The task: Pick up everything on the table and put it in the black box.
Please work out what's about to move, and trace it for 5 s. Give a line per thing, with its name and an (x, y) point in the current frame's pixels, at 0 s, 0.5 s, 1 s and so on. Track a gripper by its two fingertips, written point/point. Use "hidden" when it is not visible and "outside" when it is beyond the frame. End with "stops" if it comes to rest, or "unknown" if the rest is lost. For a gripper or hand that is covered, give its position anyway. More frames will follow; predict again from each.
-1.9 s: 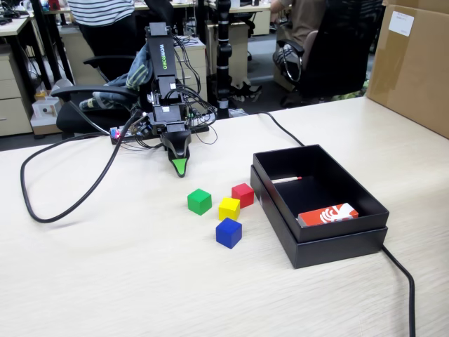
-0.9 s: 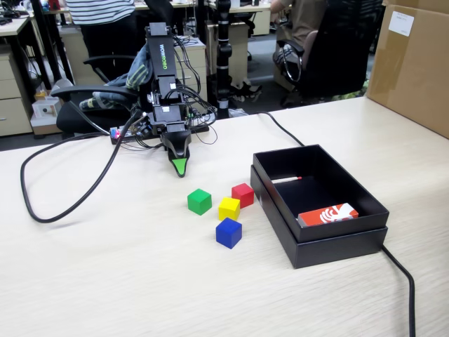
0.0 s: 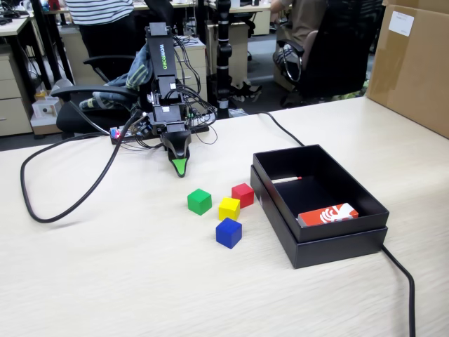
green cube: (199, 201) (199, 201) (198, 197) (196, 192) (195, 187) (237, 188) (278, 190) (303, 191) stops
blue cube: (229, 233) (229, 233) (229, 233) (229, 233) (229, 233) (229, 233) (229, 233) (229, 233) (229, 233) (229, 233) (244, 188)
black robot gripper: (181, 176)/(180, 157) (184, 175)/(185, 162) (186, 178)/(190, 174) (188, 182)/(196, 187) (191, 185)/(201, 199) (228, 175)/(245, 182) (264, 164)/(290, 165) (268, 174)/(297, 175) (221, 213)/(250, 223) (217, 230)/(245, 245) (233, 191)/(255, 200)

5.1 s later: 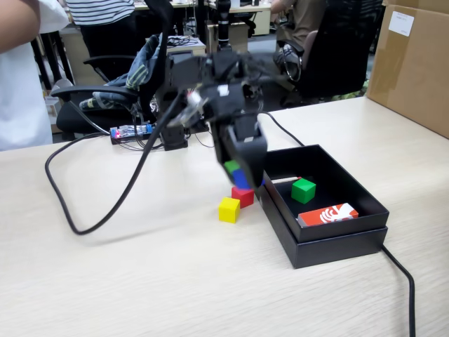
blue cube: (248, 176) (302, 154) (293, 188) (289, 201) stops
yellow cube: (229, 210) (229, 210) (229, 210) (229, 210) (229, 210) (228, 210) (230, 200) (251, 166) (287, 179) (286, 187) (286, 187)
black robot gripper: (236, 180)/(257, 188) (290, 158)/(315, 161) (284, 180)/(310, 188) (256, 156)/(282, 156) (227, 158)/(254, 161) (215, 193)/(240, 209) (224, 193)/(240, 207) (248, 160)/(266, 167) (284, 170)/(304, 175) (274, 158)/(299, 157) (241, 150)/(267, 153)

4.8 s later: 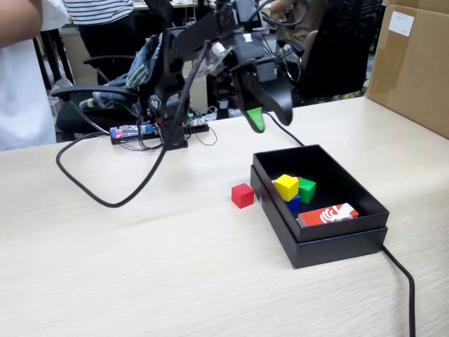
red cube: (243, 195) (243, 195) (251, 169) (259, 143) (278, 143) (299, 169) (300, 176) stops
black robot gripper: (260, 132)/(288, 125) (213, 178)/(236, 196) (229, 160)/(249, 173) (246, 141)/(263, 149) (270, 143)/(287, 149) (292, 157)/(317, 158) (262, 129)/(286, 113) (211, 137)/(220, 119) (192, 167)/(195, 154) (188, 175)/(188, 160) (187, 176)/(186, 157)

